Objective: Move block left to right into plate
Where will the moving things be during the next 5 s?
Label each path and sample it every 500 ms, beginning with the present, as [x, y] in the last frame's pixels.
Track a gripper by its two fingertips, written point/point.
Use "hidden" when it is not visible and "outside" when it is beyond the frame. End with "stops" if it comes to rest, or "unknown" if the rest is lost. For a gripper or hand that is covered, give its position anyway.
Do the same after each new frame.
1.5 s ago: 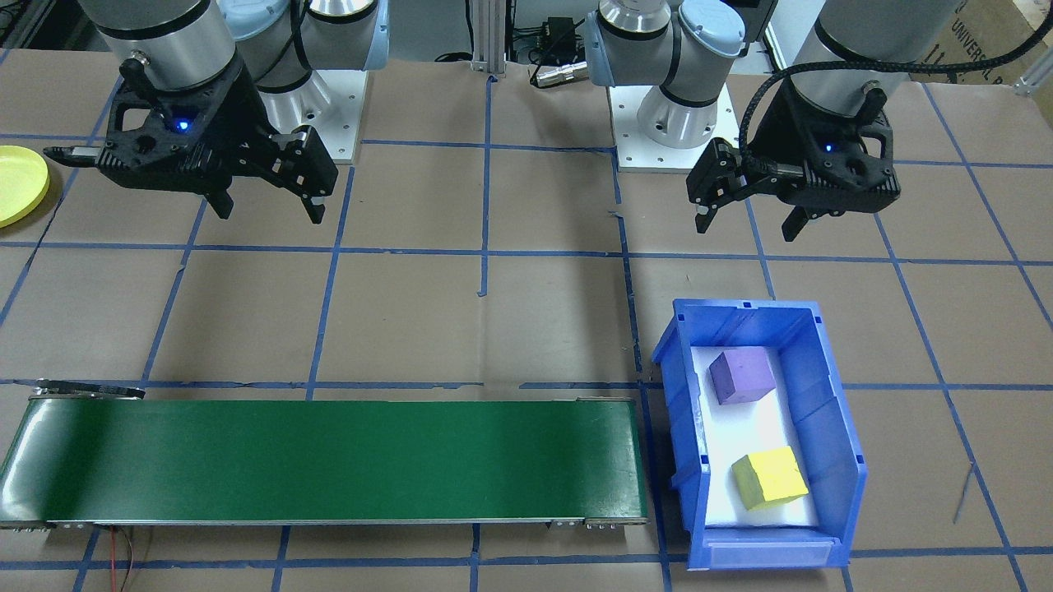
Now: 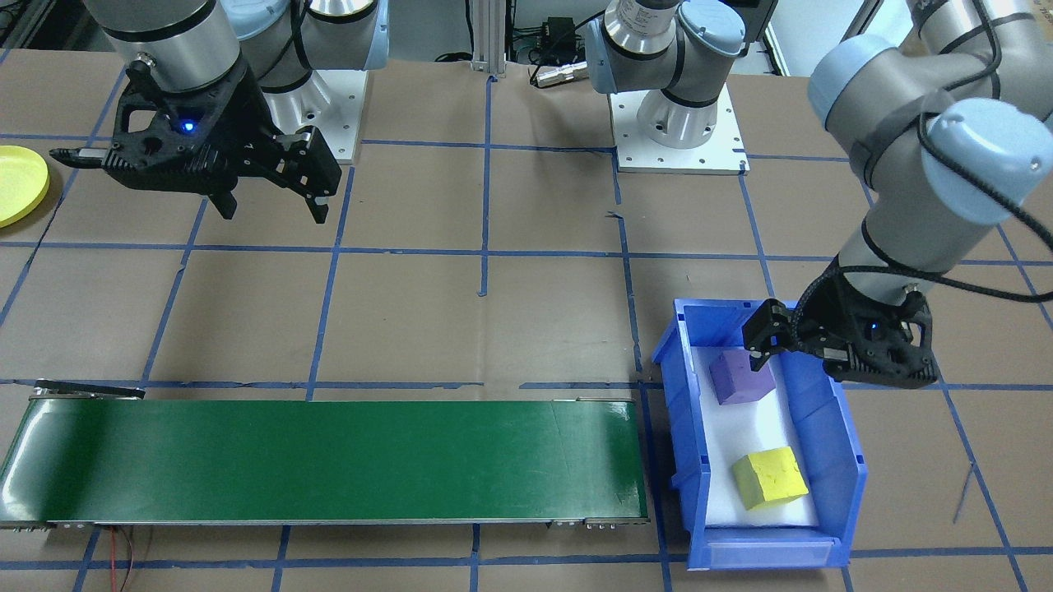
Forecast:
purple block: [742, 375] [742, 375] [742, 375] [742, 375] [742, 375] [730, 384] [710, 399] [690, 414] [656, 427] [609, 439] [582, 442]
robot's left gripper: [834, 375]/[757, 365] [801, 375]/[733, 371] [790, 374]/[726, 374] [780, 376]/[718, 377] [751, 385]/[726, 386] [760, 385]/[741, 386] [808, 360]/[784, 361] [753, 387]/[728, 384] [654, 435]/[632, 432] [638, 441]/[579, 432] [640, 445]/[570, 434]

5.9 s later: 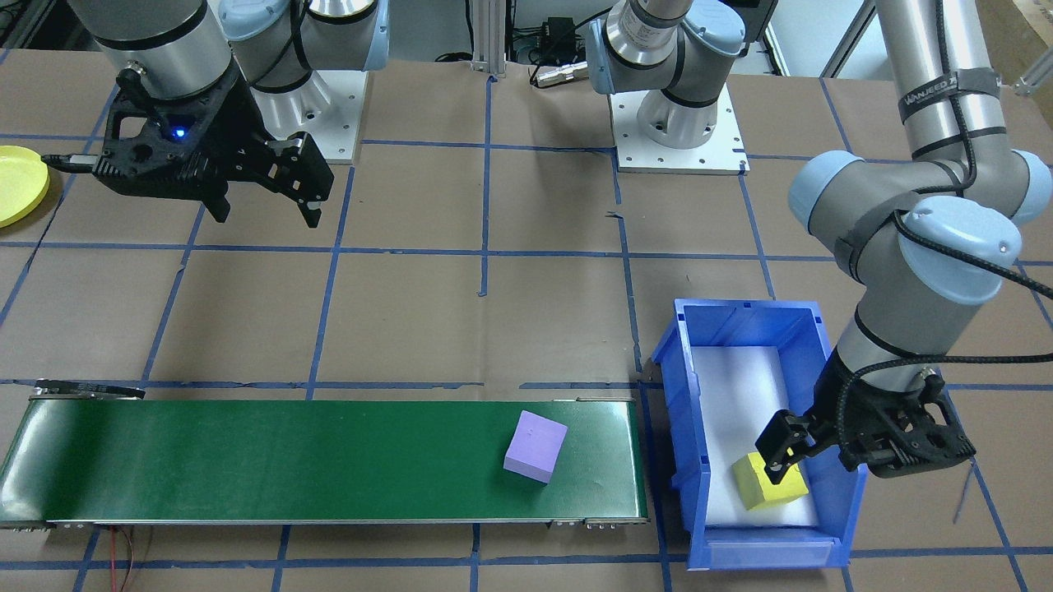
purple block: [535, 446] [515, 446] [488, 446] [457, 446] [431, 446] [406, 447] [379, 447] [351, 447] [324, 447] [298, 447] [268, 447]
yellow block: [770, 477] [770, 477] [770, 477] [770, 477] [773, 478] [776, 479] [767, 477] [743, 470] [705, 464] [668, 459] [649, 461]
robot's left gripper: [841, 466]/[770, 477] [839, 471]/[777, 490] [812, 478]/[755, 498] [797, 484]/[742, 502] [764, 494]/[754, 497] [775, 495]/[766, 498] [771, 482]/[761, 484] [743, 478]/[732, 479] [701, 471]/[691, 472] [668, 473]/[658, 473] [662, 477]/[651, 477]
robot's right gripper: [313, 220]/[229, 215] [306, 222]/[221, 217] [313, 257]/[231, 251] [271, 336]/[195, 327] [176, 400]/[110, 401] [137, 416]/[80, 418] [141, 417]/[87, 417] stops

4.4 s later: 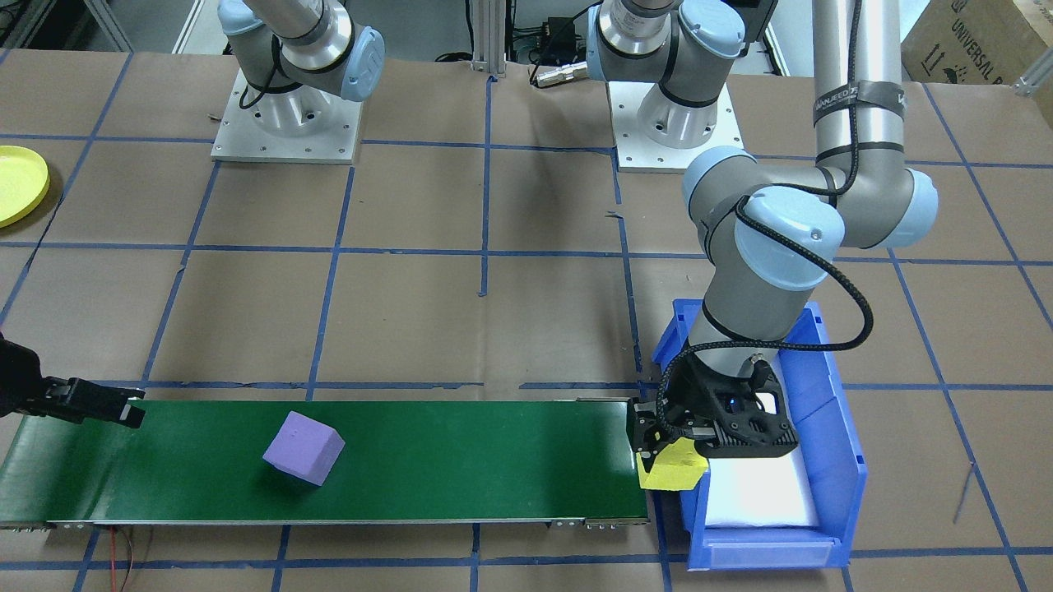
purple block: [303, 447] [273, 447] [243, 447] [217, 447] [190, 447] [162, 448] [138, 448] [120, 447] hidden hidden hidden
yellow block: [671, 459] [652, 461] [633, 462] [626, 465] [620, 468] [601, 468] [576, 467] [552, 467] [527, 467] [501, 467] [475, 467]
robot's left gripper: [670, 471]/[659, 471] [664, 477]/[653, 477] [635, 471]/[624, 470] [630, 471]/[618, 471] [659, 461]/[589, 458] [663, 458]/[592, 455] [714, 421]/[634, 420] [779, 267]/[695, 270] [777, 238]/[698, 241] [788, 249]/[706, 253] [792, 243]/[709, 247]
robot's right gripper: [143, 421]/[90, 417] [146, 421]/[95, 417] [148, 420]/[97, 416] [150, 420]/[100, 415] [155, 428]/[106, 419] [168, 436]/[119, 425] [170, 453]/[126, 440] [149, 448]/[137, 444] [87, 423]/[82, 421] outside outside

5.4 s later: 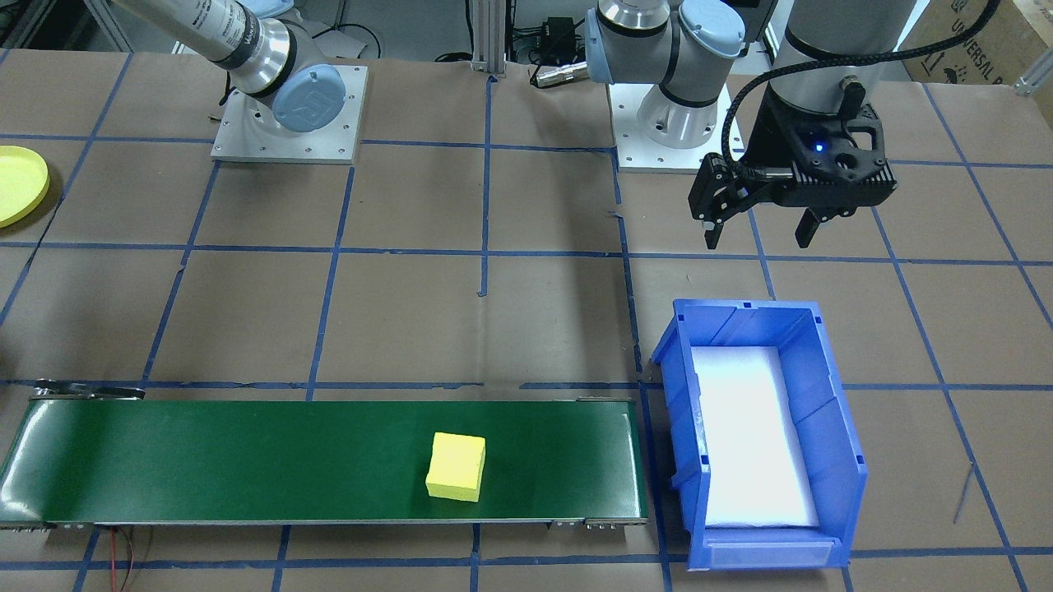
yellow block: [456, 467] [429, 467] [403, 467] [378, 467] [354, 467] [332, 467] [309, 467] [279, 467] [249, 467] [220, 467] [192, 467]
robot's left gripper: [798, 242]/[713, 243] [796, 238]/[711, 239] [800, 237]/[716, 239] [802, 252]/[720, 254] [797, 261]/[717, 264] [797, 264]/[717, 267] [801, 269]/[719, 272] [802, 267]/[720, 270] [804, 261]/[720, 264] [805, 241]/[720, 244] [799, 239]/[715, 241]
robot's right gripper: outside outside outside [29, 383]/outside [104, 410]/[49, 415] [130, 424]/[75, 426] [136, 427]/[80, 431] [141, 428]/[85, 433] [142, 428]/[87, 432] [139, 432]/[83, 435] [166, 440]/[110, 441]

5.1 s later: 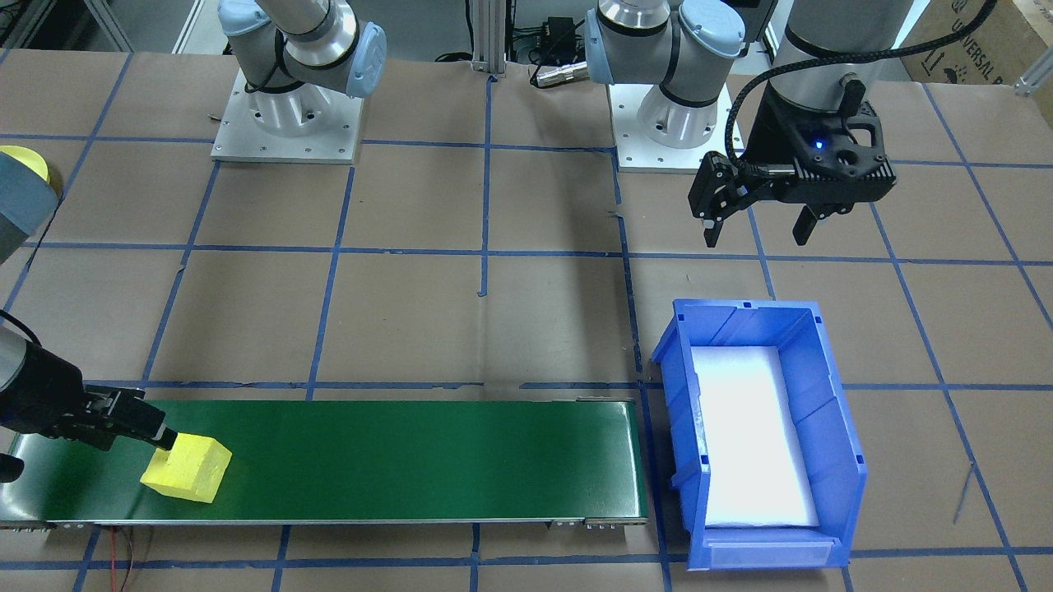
yellow block: [186, 467] [163, 469] [140, 471] hidden hidden hidden hidden hidden hidden [0, 192] [0, 192]
robot's left gripper: [797, 240]/[713, 242] [792, 244]/[710, 247] [790, 227]/[708, 229] [787, 212]/[706, 213] [777, 225]/[698, 226] [758, 253]/[680, 250] [731, 253]/[655, 246] [744, 250]/[667, 245] [754, 248]/[675, 244] stops
robot's right gripper: [172, 443]/[115, 442] [182, 452]/[126, 451] [181, 471]/[133, 466] [151, 470]/[139, 469] [79, 409]/[67, 407] outside outside outside outside outside outside

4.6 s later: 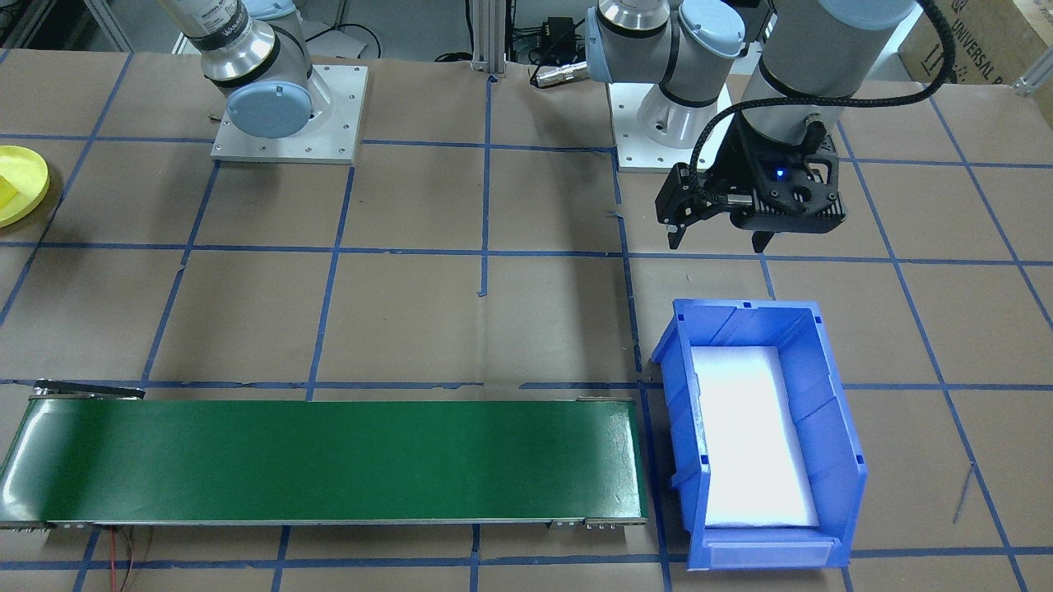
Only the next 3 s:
robot's right gripper: outside outside outside [145, 180]/[57, 173] [283, 173]/[200, 156] [299, 179]/[218, 161] [300, 179]/[220, 162]

